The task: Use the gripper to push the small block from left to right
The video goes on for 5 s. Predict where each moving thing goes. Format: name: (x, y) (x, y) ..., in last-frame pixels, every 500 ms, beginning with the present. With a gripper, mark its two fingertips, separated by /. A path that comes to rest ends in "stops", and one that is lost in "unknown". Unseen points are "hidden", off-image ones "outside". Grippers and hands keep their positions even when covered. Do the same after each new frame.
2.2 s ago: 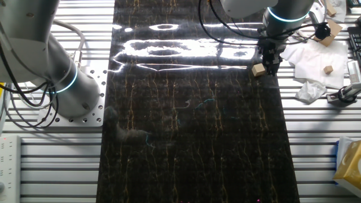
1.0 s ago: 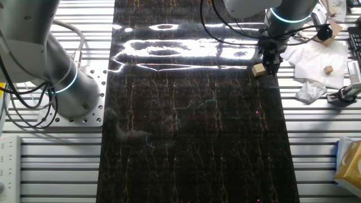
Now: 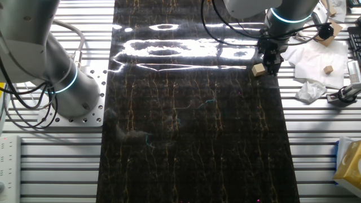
small wooden block: (258, 70) (258, 70) (258, 70) (258, 70) (258, 70) (257, 68) (256, 64) (255, 63) (254, 60) (253, 56) (252, 50)
gripper: (260, 56)/(268, 74) (260, 56)/(267, 75) (259, 56)/(265, 76) (258, 57)/(263, 76) (256, 56)/(261, 76) (256, 53)/(260, 73) (256, 49)/(260, 69) (255, 49)/(258, 68) (253, 46)/(256, 66) (252, 42)/(254, 61) (252, 37)/(253, 56)

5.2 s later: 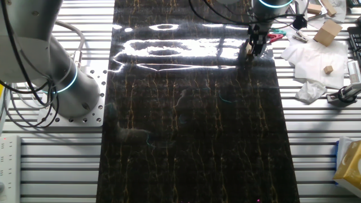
small wooden block: (252, 48) (251, 44) (250, 39) (250, 34) (250, 30) (249, 26) (249, 23) stops
gripper: (252, 36)/(253, 54) (252, 30)/(252, 49) (252, 26)/(252, 44) (252, 22)/(251, 40) (252, 18)/(251, 36) (251, 13)/(249, 31) (251, 12)/(249, 30) (250, 12)/(249, 29) (249, 12)/(250, 29) (250, 16)/(253, 33) (255, 17)/(257, 35)

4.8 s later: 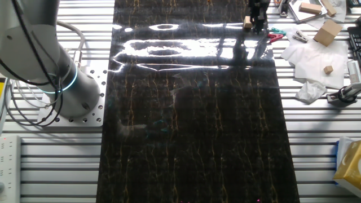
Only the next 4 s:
gripper: (251, 18)/(254, 35) (257, 17)/(260, 36) (266, 19)/(269, 38) (265, 22)/(268, 39) (262, 27)/(264, 42) (258, 28)/(260, 43) (255, 30)/(257, 44) (252, 31)/(254, 45) (247, 32)/(249, 47)

